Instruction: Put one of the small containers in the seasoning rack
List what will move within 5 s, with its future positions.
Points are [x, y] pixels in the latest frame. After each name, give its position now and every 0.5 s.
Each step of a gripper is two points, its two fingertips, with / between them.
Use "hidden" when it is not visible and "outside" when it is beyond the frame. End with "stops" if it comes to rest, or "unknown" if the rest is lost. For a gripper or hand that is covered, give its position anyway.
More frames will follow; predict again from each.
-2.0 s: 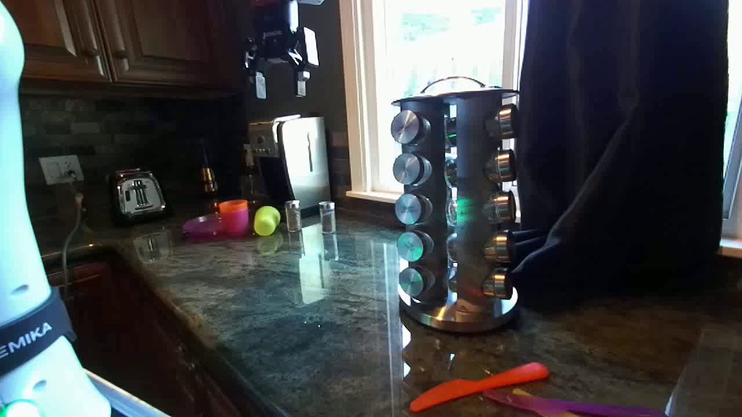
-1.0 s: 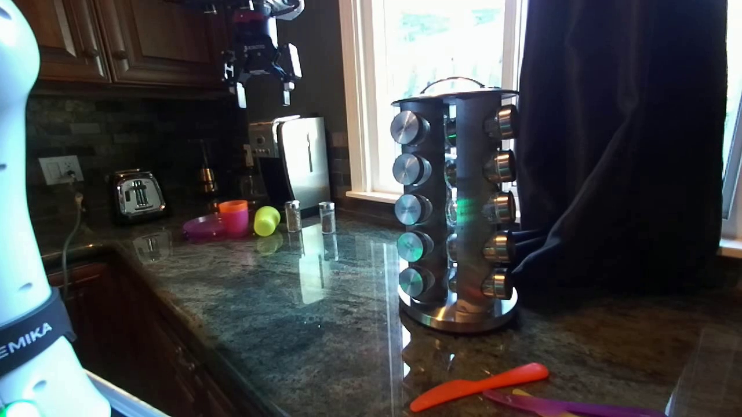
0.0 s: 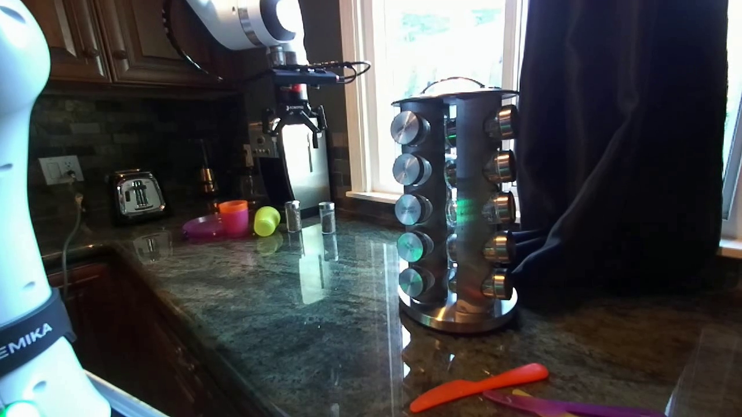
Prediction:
small glass spice jar with metal lid: [327, 218] [327, 218] [327, 218] [327, 218] [327, 218] [327, 218] [327, 218] [327, 218] [328, 216] [337, 202] [343, 191]
gripper: [316, 148]/[284, 151] [321, 166]/[291, 171] [322, 166]/[293, 171] [330, 163]/[303, 171] [339, 178]/[315, 187] [340, 192]/[315, 199] [340, 198]/[315, 206] [338, 204]/[318, 210] [335, 207]/[321, 210] [344, 189]/[330, 194] [348, 177]/[335, 183]

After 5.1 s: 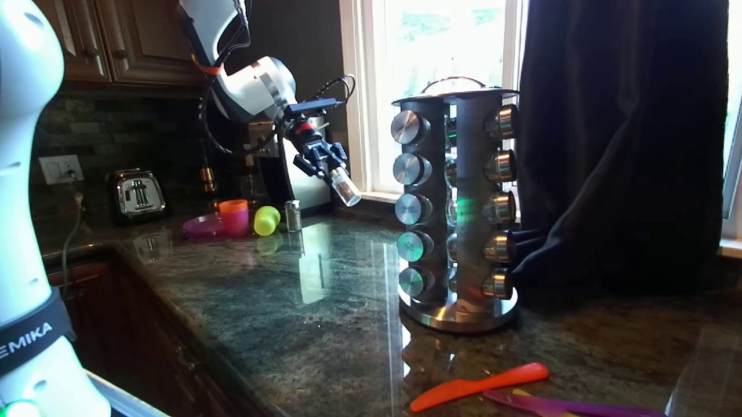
small glass spice jar with metal lid: [344, 188] [345, 187] [349, 181] [360, 172] [372, 180] [381, 183] [390, 185] [394, 187] stops
gripper: [348, 176]/[335, 182] [347, 177]/[334, 183] [353, 171]/[339, 176] [363, 164]/[349, 169] [373, 175]/[360, 179] [382, 178]/[369, 182] [392, 181]/[379, 184] [397, 182]/[383, 185] stops

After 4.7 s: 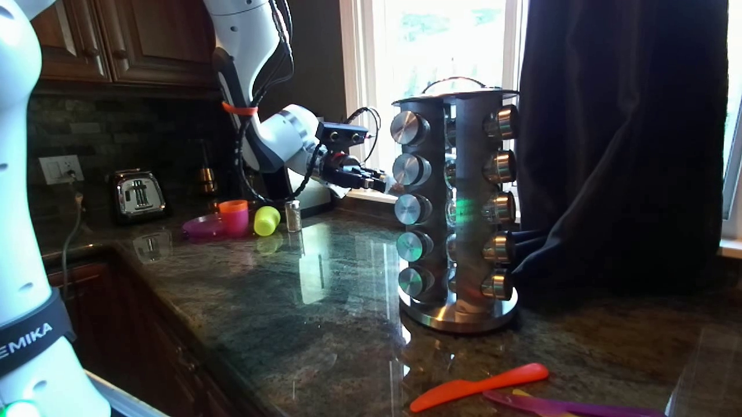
gripper: [401, 183]/[387, 185] [401, 184]/[387, 186] [403, 185]/[389, 186] [406, 184]/[393, 186] [413, 186]/[400, 188] [418, 187]/[404, 189] [422, 188]/[408, 190] [430, 190]/[416, 192] [436, 191]/[421, 193] [441, 193]/[419, 197] [432, 198]/[408, 203]

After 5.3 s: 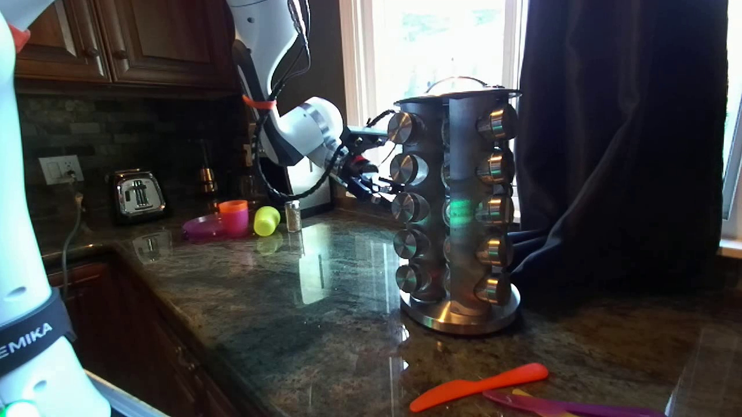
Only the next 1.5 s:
gripper: [418, 198]/[394, 203] [383, 193]/[355, 194] [358, 186]/[331, 187] [349, 173]/[318, 177]

